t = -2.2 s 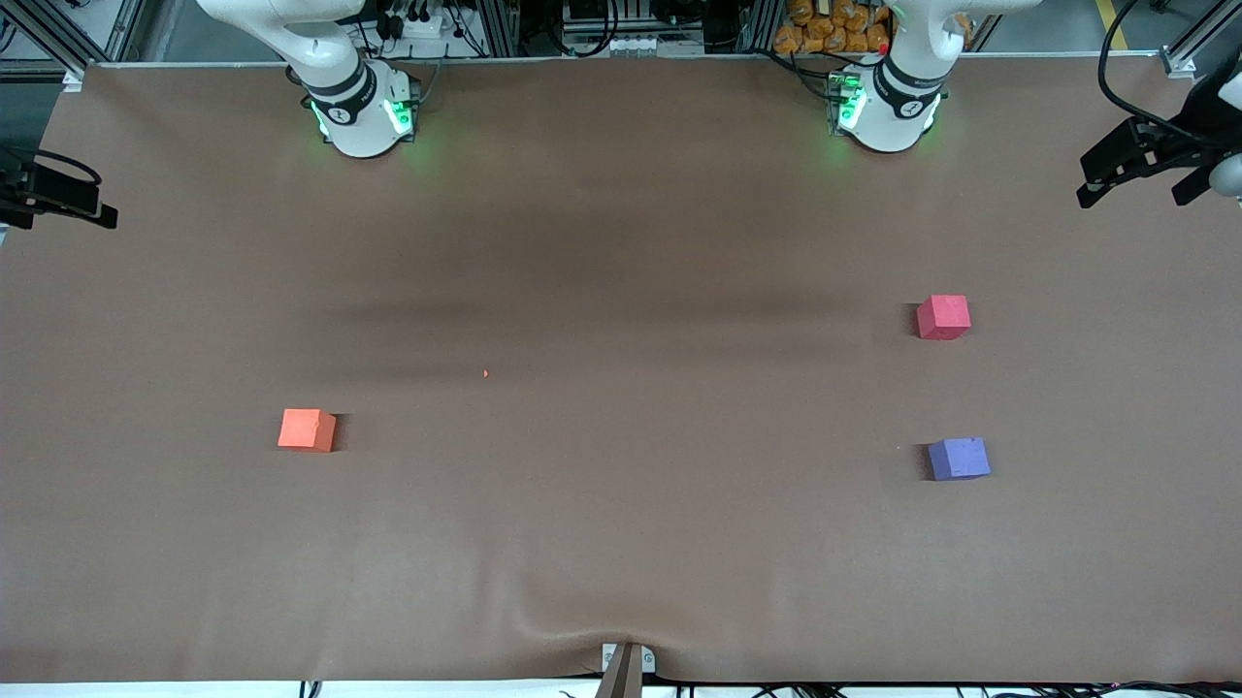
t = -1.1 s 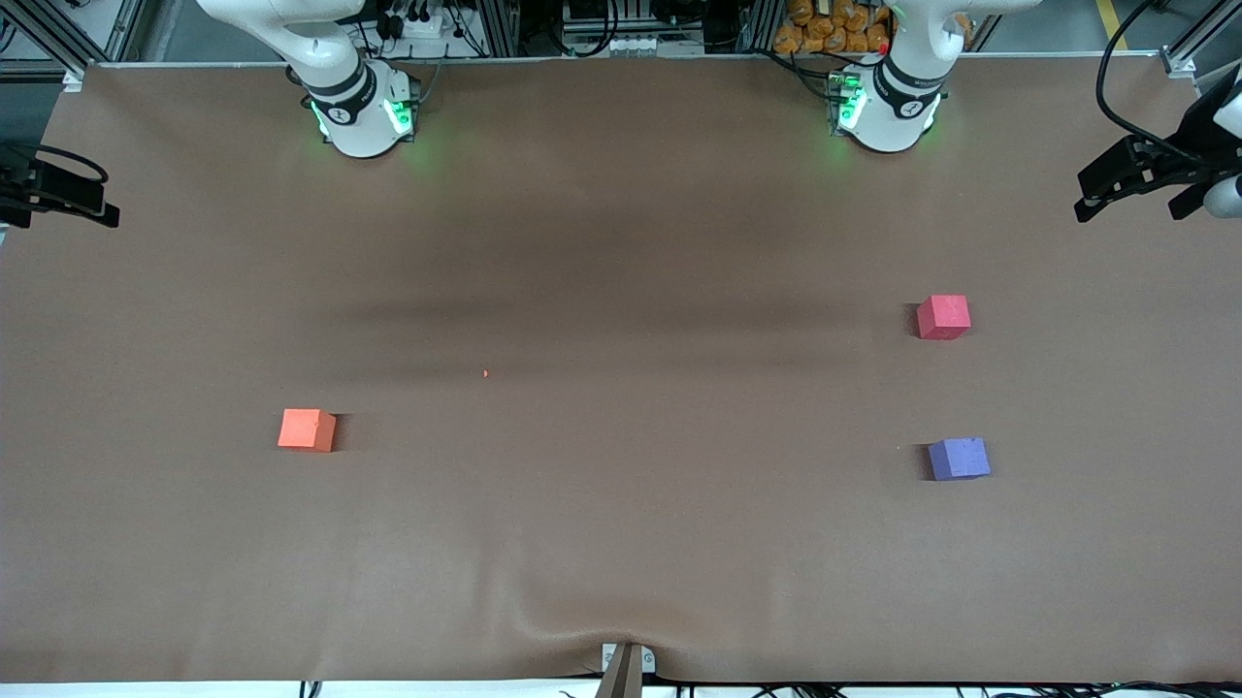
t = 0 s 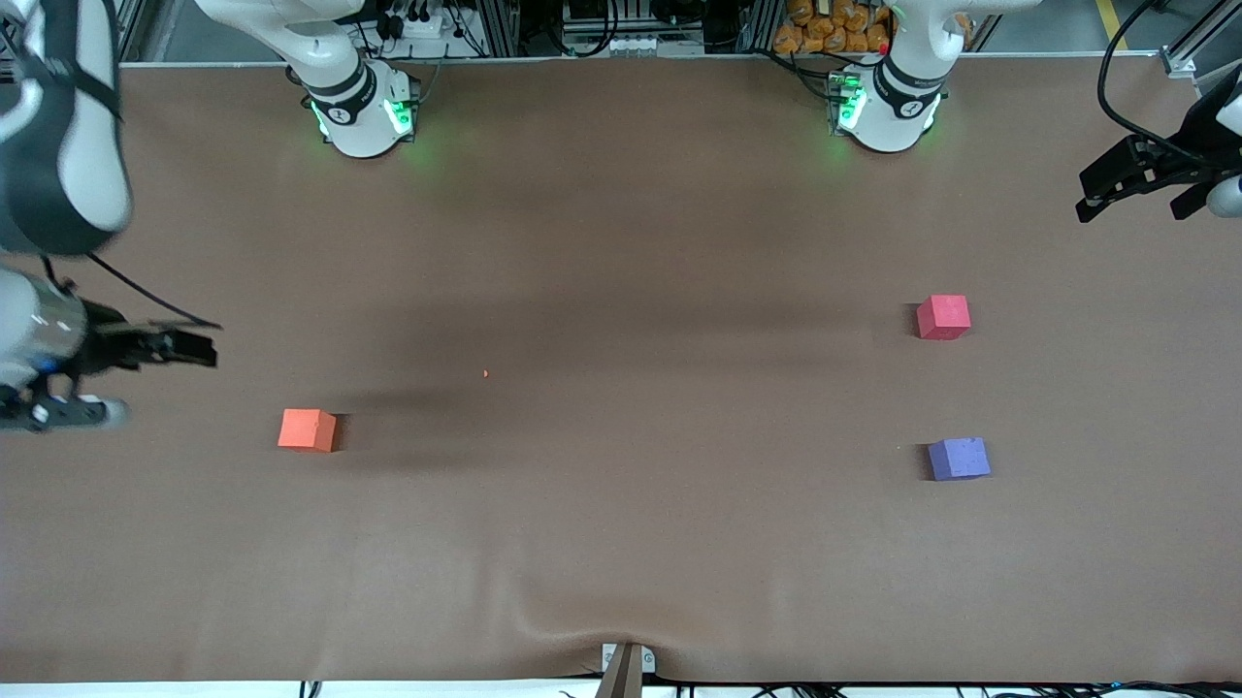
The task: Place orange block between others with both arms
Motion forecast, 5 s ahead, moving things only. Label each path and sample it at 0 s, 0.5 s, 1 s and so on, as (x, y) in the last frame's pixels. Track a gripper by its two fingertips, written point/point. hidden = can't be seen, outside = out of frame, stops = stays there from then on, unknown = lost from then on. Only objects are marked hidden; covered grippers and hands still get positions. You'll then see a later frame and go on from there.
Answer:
orange block: (307, 430) (307, 430) (307, 430) (307, 430) (307, 430) (306, 433) (309, 448) (410, 442) (567, 391) (626, 364) (660, 372)
robot's left gripper: (1083, 216)/(1169, 212) (1082, 220)/(1169, 216) (1080, 223)/(1166, 219) (1078, 234)/(1163, 230) (1082, 232)/(1168, 228) (1084, 232)/(1171, 228) stops
robot's right gripper: (140, 362)/(211, 359) (206, 412)/(267, 410) (240, 430)/(296, 428) (261, 436)/(314, 432) (276, 434)/(326, 429) (288, 432)/(323, 428) (290, 450)/(320, 446) (400, 438)/(431, 438) (554, 388)/(584, 384) (613, 359)/(644, 355) (636, 358)/(673, 355)

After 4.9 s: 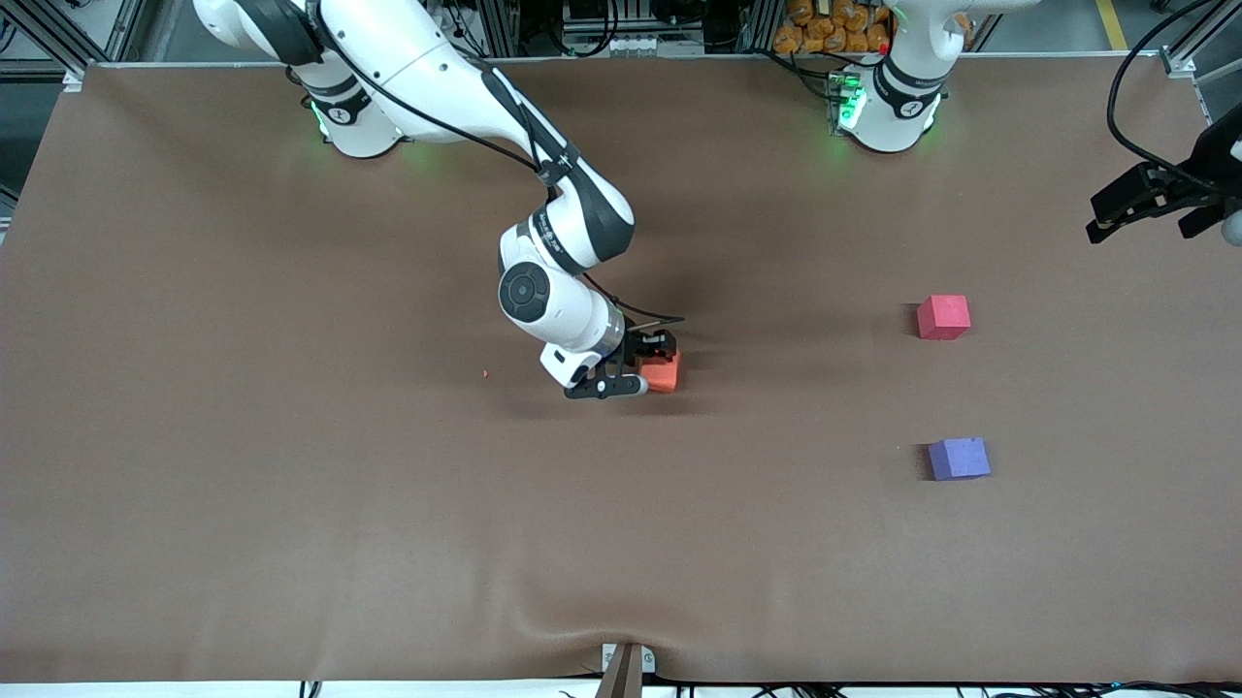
orange block: (658, 370) (670, 382) (670, 382) (670, 382) (670, 382) (670, 382) (670, 382) hidden hidden hidden (755, 407)
robot's left gripper: (1093, 237)/(1178, 231) (1076, 246)/(1158, 241) (1003, 281)/(1079, 275) (856, 334)/(918, 308) (757, 356)/(810, 323) (690, 400)/(729, 361) (667, 403)/(705, 367) (662, 401)/(699, 365) (656, 397)/(692, 364) (664, 405)/(688, 383) (732, 422)/(758, 399)
robot's right gripper: (635, 360)/(670, 356) (635, 361)/(681, 357) (544, 377)/(597, 373) (344, 333)/(408, 333) (197, 294)/(266, 291) (102, 274)/(181, 269) (94, 257)/(171, 254) stops

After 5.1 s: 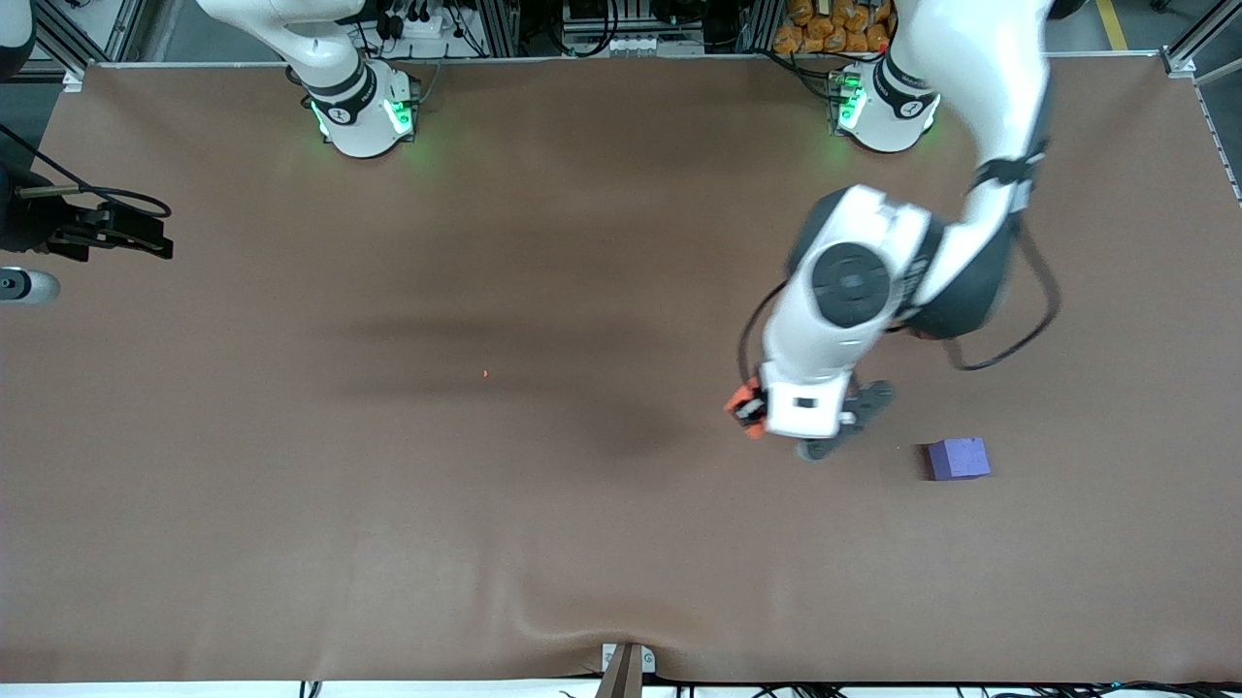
orange block: (755, 407) (880, 375) (975, 358) (998, 364) (992, 382) (979, 381) (966, 380) (961, 386) (955, 389) stops
robot's left gripper: (753, 417)/(780, 395) (885, 385)/(919, 367) (974, 368)/(1010, 356) (985, 376)/(1019, 366) (985, 391)/(1016, 382) (960, 390)/(989, 386) (959, 386)/(988, 384) (956, 389)/(987, 389) (947, 394)/(977, 395) (945, 397)/(975, 397) (956, 409)/(1011, 409)
robot's right gripper: (91, 253)/(168, 251) (92, 254)/(169, 251) (94, 254)/(172, 251) (94, 254)/(172, 251) (95, 254)/(172, 251) (91, 253)/(169, 249) (93, 241)/(170, 237) (77, 232)/(153, 229) stops

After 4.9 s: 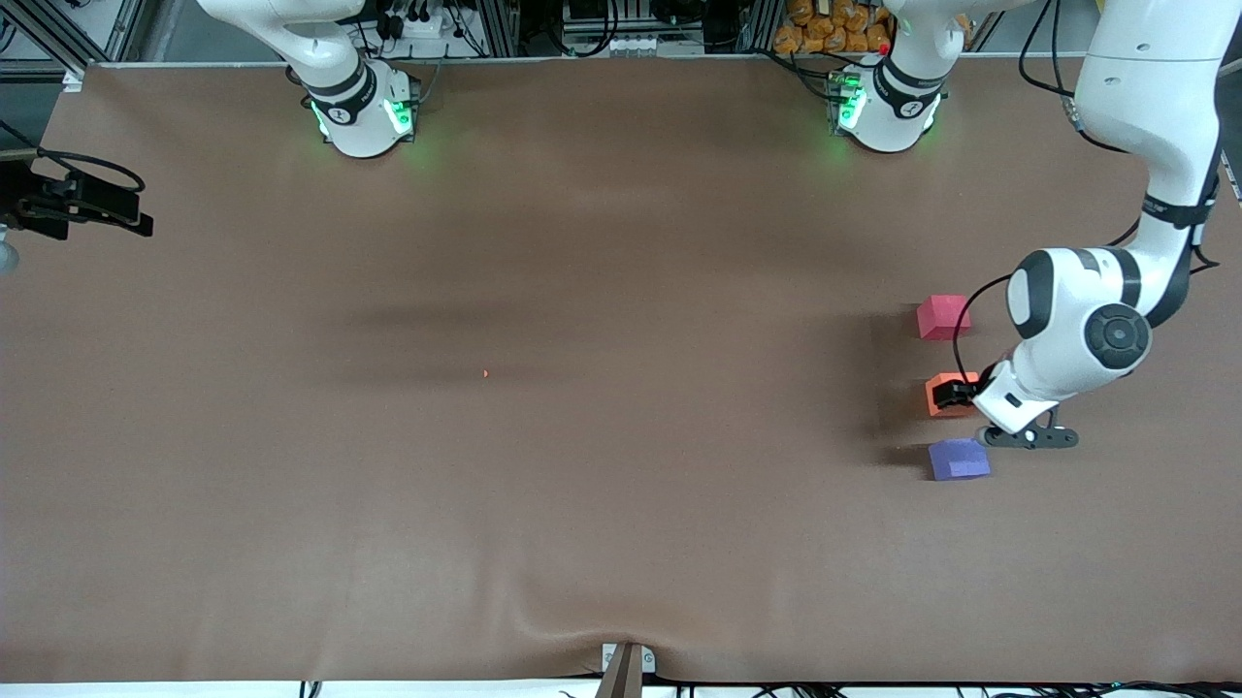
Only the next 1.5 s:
robot's left gripper: (943, 405)/(996, 405) (1028, 402)/(1095, 400) (1152, 342)/(1240, 333) (1185, 266)/outside

